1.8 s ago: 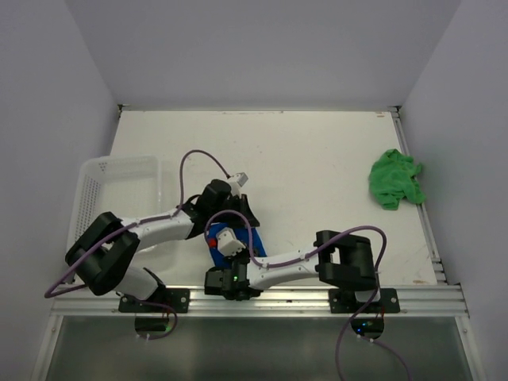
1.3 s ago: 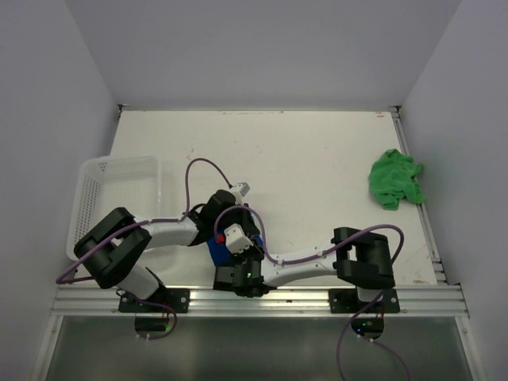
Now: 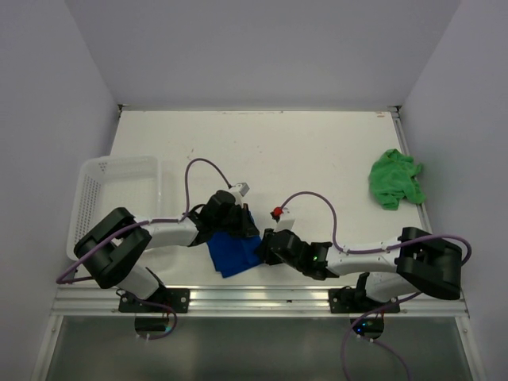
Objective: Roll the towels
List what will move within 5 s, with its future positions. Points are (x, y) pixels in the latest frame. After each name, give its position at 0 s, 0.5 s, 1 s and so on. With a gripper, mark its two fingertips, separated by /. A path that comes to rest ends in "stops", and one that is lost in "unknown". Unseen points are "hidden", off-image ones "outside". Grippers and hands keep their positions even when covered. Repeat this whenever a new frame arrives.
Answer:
robot's left gripper: (257, 232)/(258, 232) (253, 214)/(254, 214) (256, 205)/(258, 205) (251, 223)/(252, 223) (247, 229)/(248, 229) (248, 228)/(249, 228) (249, 228)/(250, 228) (249, 228)/(250, 228) (248, 226)/(250, 226) (251, 216)/(252, 216) (249, 218)/(250, 218)
robot's right gripper: (255, 251)/(259, 251) (264, 245)/(264, 245) (259, 246)/(260, 246) (253, 251)/(253, 250) (252, 254)/(257, 251) (250, 257)/(262, 249) (251, 252)/(267, 246) (251, 255)/(264, 252) (255, 253)/(260, 252) stops

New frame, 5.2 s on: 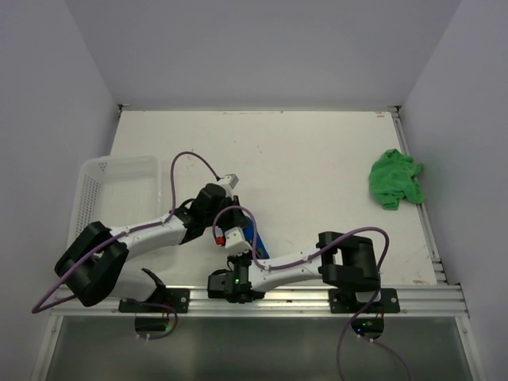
robot's left gripper: (248, 223)/(249, 223) (246, 228)/(247, 228) (246, 228)/(247, 228) (245, 229)/(246, 229) (245, 229)/(246, 229) (241, 223)/(242, 223) (236, 220)/(237, 220) (236, 228)/(238, 228) stops
robot's right gripper: (255, 251)/(260, 248) (255, 252)/(262, 249) (245, 259)/(264, 248) (252, 249)/(271, 244) (250, 253)/(260, 251) (248, 254)/(256, 251) (245, 257)/(252, 253) (244, 258)/(251, 253) (240, 263)/(255, 253) (239, 248)/(259, 240) (236, 251)/(255, 245)

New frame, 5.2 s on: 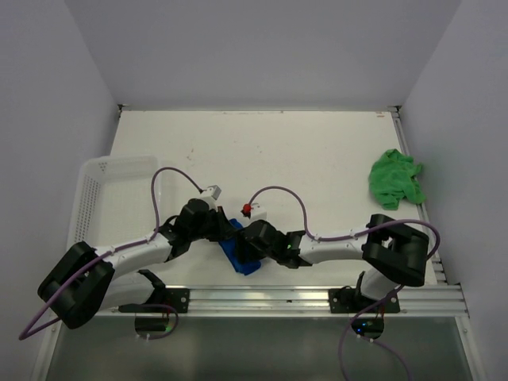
robot's left gripper: (235, 231)/(237, 231) (233, 226)/(235, 225) (232, 224)/(234, 224) (229, 233)/(232, 233) (228, 234)/(230, 234) (227, 234)/(230, 234) (220, 232)/(232, 231) (210, 227)/(233, 221) (213, 238)/(236, 229) (209, 244)/(234, 236) (210, 250)/(234, 241)
robot's right gripper: (235, 253)/(250, 247) (235, 256)/(245, 250) (235, 255)/(245, 250) (234, 258)/(247, 250) (233, 263)/(252, 252) (236, 269)/(255, 257) (240, 266)/(250, 260) (239, 260)/(249, 255) (231, 258)/(240, 253) stops

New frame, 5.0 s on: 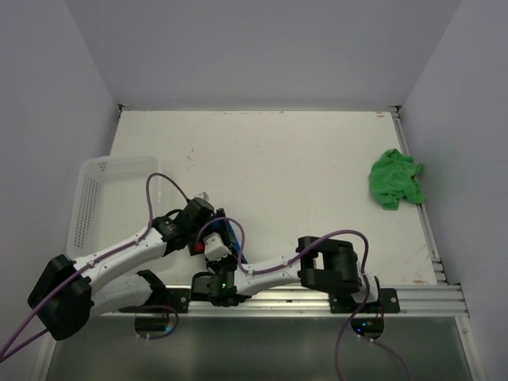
blue towel: (230, 244) (230, 243) (230, 242) (230, 241) (229, 239) (222, 230) (203, 189) (155, 188) (122, 190) (128, 198) (131, 196)
robot's left gripper: (211, 250)/(235, 241) (217, 249)/(235, 243) (225, 247)/(233, 244) (226, 248)/(234, 245) (223, 247)/(231, 245) (217, 233)/(227, 231) (198, 188)/(208, 185) (123, 166)/(131, 159) (116, 197)/(123, 189) (124, 204)/(130, 197) (127, 202)/(133, 195)
robot's right gripper: (230, 256)/(239, 251) (229, 255)/(238, 250) (228, 255)/(240, 249) (230, 258)/(250, 249) (243, 264)/(267, 253) (262, 260)/(286, 251) (267, 256)/(292, 248) (268, 257)/(292, 248) (260, 263)/(283, 253) (262, 258)/(286, 249) (262, 252)/(286, 244)

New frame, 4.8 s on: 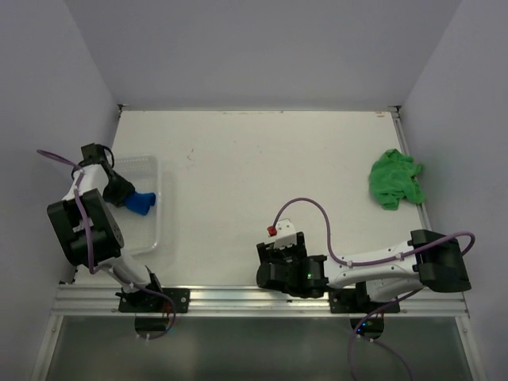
blue towel: (131, 199) (132, 193) (132, 188) stops
green towel: (395, 179) (395, 179) (395, 179) (395, 179) (395, 179) (395, 179) (395, 179) (395, 181) (334, 186) (297, 192) (297, 192)
robot's left gripper: (126, 204)/(133, 197) (127, 196)/(133, 189) (127, 197)/(140, 182) (123, 199)/(141, 179) (114, 180)/(135, 162) (149, 131)/(180, 123) (174, 158)/(204, 158) (168, 156)/(198, 154) (171, 156)/(201, 155) (171, 157)/(201, 157) (190, 166)/(217, 167)
robot's right gripper: (264, 252)/(288, 244) (261, 250)/(284, 243) (263, 251)/(286, 243) (262, 251)/(286, 243) (263, 245)/(290, 238) (310, 189)/(337, 195) (368, 185)/(385, 196) (375, 193)/(378, 196) (316, 167)/(316, 167) (272, 196)/(284, 195) (317, 183)/(325, 186)

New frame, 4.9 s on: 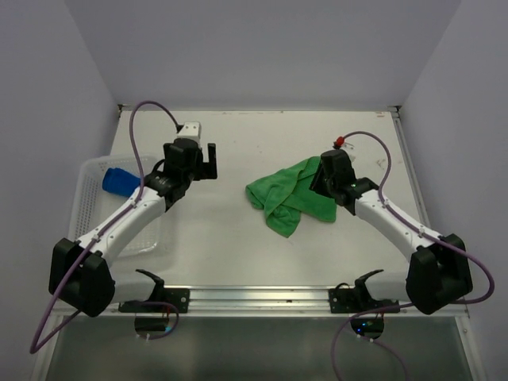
green towel: (297, 192) (297, 192) (297, 192) (297, 192) (297, 192) (290, 192) (281, 191) (272, 191) (278, 189) (283, 189) (283, 187)
robot's left gripper: (185, 164)/(213, 165) (224, 181)/(248, 188) (251, 208)/(272, 216) (258, 215)/(276, 221) (262, 214)/(273, 217) (261, 210)/(262, 210) (235, 171)/(236, 171) (217, 156)/(218, 156) (227, 143)/(228, 144) (241, 142)/(262, 150) (201, 176)/(219, 167)
robot's right gripper: (313, 183)/(321, 186) (330, 202)/(339, 207) (333, 221)/(343, 232) (330, 212)/(338, 222) (330, 217)/(332, 220) (334, 222)/(334, 222) (343, 214)/(343, 214) (356, 203)/(356, 203) (359, 202)/(359, 202) (358, 208)/(358, 208) (353, 210)/(353, 210)

